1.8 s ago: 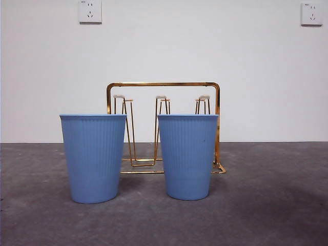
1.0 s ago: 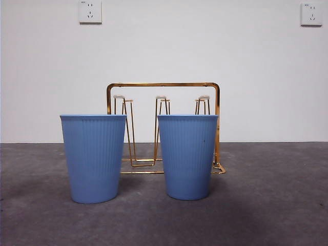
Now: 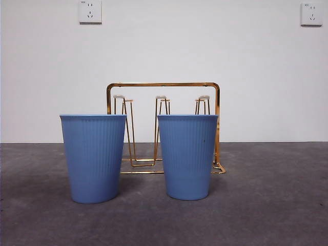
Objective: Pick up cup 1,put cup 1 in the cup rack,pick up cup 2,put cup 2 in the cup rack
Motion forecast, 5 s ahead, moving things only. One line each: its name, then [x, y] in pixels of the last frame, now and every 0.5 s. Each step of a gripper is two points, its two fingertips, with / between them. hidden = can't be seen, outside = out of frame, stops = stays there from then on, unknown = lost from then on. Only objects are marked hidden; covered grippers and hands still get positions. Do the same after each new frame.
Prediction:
right gripper: outside [256, 0]/[286, 37] [203, 75]/[248, 94] [199, 131]/[229, 140] outside outside outside outside outside outside outside

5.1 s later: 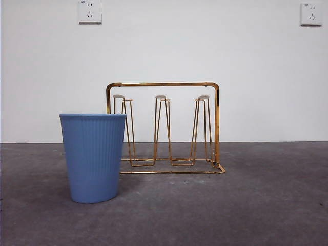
blue ribbed cup: hidden hidden [208, 6] [203, 28] [204, 42] [204, 63] [204, 76] [205, 103] [207, 121] [208, 125] [210, 125]
left gripper: outside outside outside [182, 11]/[215, 5] [183, 29]/[216, 24] [184, 51]/[216, 47] [184, 64]/[216, 59] [186, 89]/[218, 86] [187, 105]/[220, 103] [188, 115]/[224, 112] [190, 129]/[235, 124]

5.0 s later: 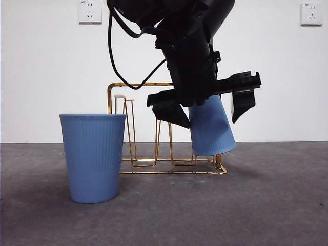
blue ribbed cup: [93, 156] [93, 156] [93, 156] [93, 156] [93, 156] [94, 156] [117, 151] hidden hidden hidden hidden
left gripper: [190, 128]/[234, 123] [202, 152]/[255, 146] [208, 19]/[256, 0] outside outside outside outside outside outside outside outside
right gripper: outside outside outside [154, 2]/[193, 42] [102, 82]/[148, 106] [107, 129]/[134, 143] [145, 130]/[150, 132] outside outside outside outside

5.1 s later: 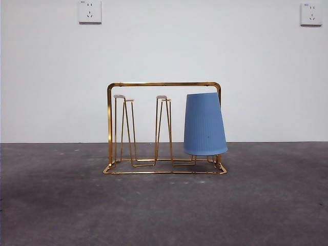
blue ribbed cup: hidden hidden hidden hidden hidden hidden [99, 10] [111, 28] [119, 50] [119, 65] [120, 84]
left gripper: outside outside outside outside outside outside outside [99, 31]/[142, 31] [101, 42]/[142, 43] [102, 58]/[142, 59] [104, 76]/[143, 78]

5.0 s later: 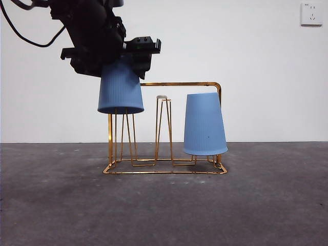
blue ribbed cup: [120, 85] [120, 93] [118, 104] [118, 127] [118, 126] [117, 124] stops
left gripper: [104, 77]/[143, 79] [103, 86]/[142, 87] [102, 96]/[141, 98] [104, 118]/[143, 121] [103, 129]/[144, 132] [100, 156]/[147, 156] [90, 123]/[141, 112] outside outside outside outside

